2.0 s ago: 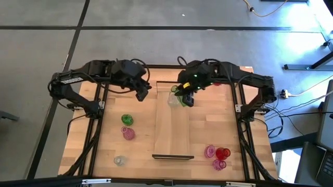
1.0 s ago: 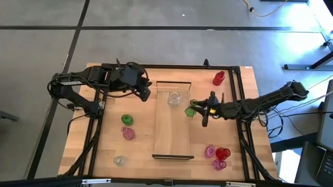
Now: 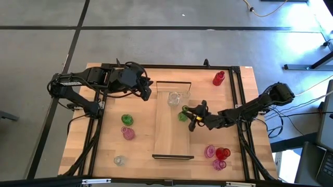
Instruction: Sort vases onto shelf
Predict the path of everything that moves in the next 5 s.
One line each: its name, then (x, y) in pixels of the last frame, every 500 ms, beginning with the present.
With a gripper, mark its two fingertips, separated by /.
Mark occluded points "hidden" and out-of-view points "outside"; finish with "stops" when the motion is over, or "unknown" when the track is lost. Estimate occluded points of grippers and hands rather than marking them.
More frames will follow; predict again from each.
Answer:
robot's left gripper: (151, 79)/(153, 82) (150, 78)/(153, 81) (150, 77)/(153, 80) (150, 77)/(153, 80) (150, 77)/(153, 80) (146, 73)/(148, 76) (133, 64)/(136, 67) (133, 72)/(135, 75) (140, 77)/(141, 80) stops
robot's right gripper: (183, 111)/(184, 109) (183, 112)/(185, 108) (183, 112)/(186, 107) (180, 114)/(184, 108) (180, 112)/(184, 105) (193, 88)/(201, 82) (218, 57)/(227, 56) (217, 65)/(223, 66) (220, 69)/(226, 70) (220, 75)/(225, 75) (221, 75)/(221, 75)

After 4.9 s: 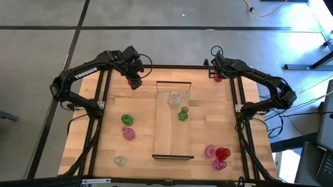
red cylindrical glass vase: (219, 76) (218, 76) (219, 76) (219, 75) (219, 76) (216, 81) (209, 92) (208, 103) (203, 107) (198, 127) (188, 129)
robot's left gripper: (141, 80)/(142, 82) (142, 82)/(143, 84) (143, 84)/(144, 87) (143, 84)/(144, 87) (143, 84)/(144, 87) (143, 84)/(144, 87) (144, 83)/(145, 86) (144, 83)/(146, 85) (146, 83)/(147, 86) stops
robot's right gripper: (221, 74)/(222, 75) (221, 75)/(222, 75) (218, 71)/(227, 72) (219, 69)/(225, 71) (220, 70)/(223, 71) (219, 77)/(221, 77) (211, 89)/(213, 89) (209, 98)/(212, 97) (206, 103)/(209, 102) (201, 122)/(202, 121) (191, 126)/(192, 124)

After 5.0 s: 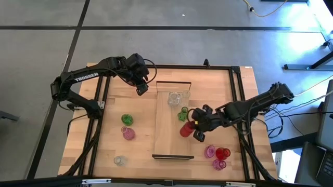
robot's right gripper: (191, 126)/(192, 124) (187, 127)/(188, 124) (184, 128)/(185, 124) (183, 128)/(184, 122) (184, 127)/(186, 121) (199, 140)/(200, 134) (209, 149)/(211, 143) (212, 153)/(215, 147) (207, 153)/(211, 148) (203, 148)/(206, 143) (205, 145)/(205, 145)

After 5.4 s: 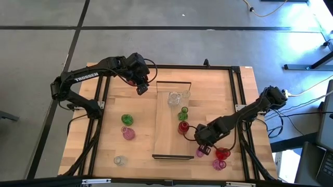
pink oval glass vase: (201, 150) (200, 143) (193, 144) (187, 146) (184, 147) (184, 147) (184, 146) (184, 146) hidden hidden hidden
robot's right gripper: (206, 144)/(206, 144) (204, 136)/(204, 136) (200, 130)/(200, 130) (192, 140)/(192, 140) (189, 142)/(189, 142) (189, 139)/(189, 139) (189, 140)/(189, 139) (188, 141)/(190, 137) (186, 144)/(188, 140) stops

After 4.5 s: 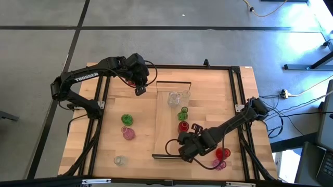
red round glass vase: (223, 153) (223, 153) (223, 153) (223, 153) (223, 153) (223, 153) (223, 153) (214, 134) (206, 115) (194, 106) (180, 104)
robot's left gripper: (147, 83)/(148, 86) (147, 83)/(148, 86) (147, 83)/(148, 86) (147, 89)/(148, 92) (146, 89)/(147, 91) (146, 89)/(148, 91) (146, 88)/(147, 90) (149, 91)/(150, 94) (161, 94)/(161, 101) (166, 89)/(167, 99) (168, 91)/(168, 101)
robot's right gripper: (184, 144)/(186, 140) (185, 145)/(187, 141) (198, 137)/(200, 133) (215, 140)/(218, 136) (229, 145)/(233, 144) (226, 152)/(230, 151) (226, 154)/(227, 153) (223, 139)/(223, 139) (215, 115)/(215, 115) (196, 106)/(196, 106) (177, 104)/(177, 104)

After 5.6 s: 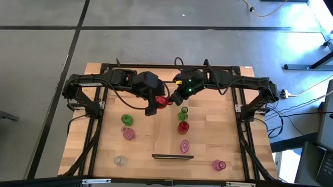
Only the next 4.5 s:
red round glass vase: (162, 102) (162, 101) (162, 102) (160, 102) (157, 106) (157, 114) (164, 118) (169, 121) (169, 124) (169, 126)
robot's left gripper: (165, 96)/(165, 106) (166, 96)/(166, 106) (167, 99)/(167, 104) (164, 98)/(164, 103) (158, 98)/(159, 103) (160, 107)/(160, 111) (163, 109)/(164, 112) (172, 117)/(173, 120) (171, 118)/(173, 123) (172, 119)/(173, 124)
robot's right gripper: (168, 100)/(168, 100) (166, 100)/(166, 100) (166, 101)/(166, 101) (165, 100)/(166, 99) (168, 97)/(169, 96) (190, 88)/(192, 87) (201, 90)/(203, 88) (204, 92)/(206, 90) stops

